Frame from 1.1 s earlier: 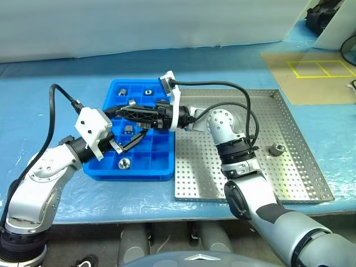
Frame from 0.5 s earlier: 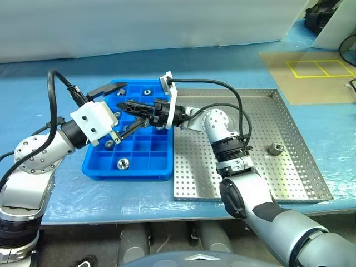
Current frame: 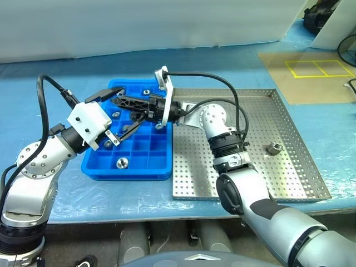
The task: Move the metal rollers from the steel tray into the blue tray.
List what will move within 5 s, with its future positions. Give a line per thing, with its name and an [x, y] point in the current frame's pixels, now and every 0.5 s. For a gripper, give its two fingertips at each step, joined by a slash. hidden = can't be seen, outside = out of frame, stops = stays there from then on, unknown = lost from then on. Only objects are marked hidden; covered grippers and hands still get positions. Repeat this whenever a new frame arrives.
metal roller: [274, 149] [276, 150] [275, 149] [271, 146] [262, 142] [249, 135] [240, 131] [234, 126] [225, 122] [186, 124] [152, 142]
left gripper: [125, 88]/[144, 118] [110, 93]/[132, 117] [82, 65]/[112, 89] [98, 62]/[126, 85] [162, 86]/[179, 108] [180, 97]/[192, 119] [179, 102]/[191, 124] [179, 106]/[189, 129] [169, 110]/[180, 134] [136, 106]/[151, 128] [105, 101]/[127, 120]
right gripper: [111, 100]/[115, 100] [115, 94]/[119, 93] [122, 113]/[129, 101] [162, 120]/[171, 106] [221, 117]/[231, 104] [234, 121]/[244, 110] [228, 126]/[238, 117] [224, 129]/[232, 123] [217, 125]/[223, 119] [180, 130]/[185, 119] [148, 152]/[150, 136]

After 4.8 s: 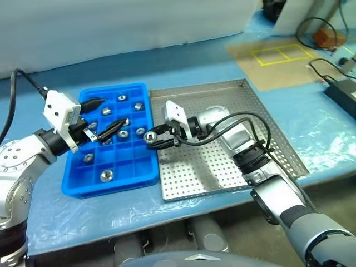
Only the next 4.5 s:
metal roller: [150, 137] [154, 150] [158, 159] [157, 163] [157, 163] [161, 162] stops
left gripper: [106, 100]/[127, 118] [105, 103]/[127, 121] [106, 101]/[129, 120] [87, 89]/[115, 94] [69, 87]/[99, 82] [58, 90]/[90, 85] [61, 88]/[93, 83] [68, 88]/[98, 84] [71, 87]/[101, 83] [75, 85]/[104, 79]
right gripper: [147, 147]/[149, 131] [151, 160]/[152, 144] [153, 149]/[154, 130] [164, 111]/[172, 99] [161, 88]/[174, 82] [145, 76]/[160, 73] [145, 80]/[160, 76] [148, 81]/[163, 76] [147, 79]/[162, 74] [149, 75]/[165, 70]

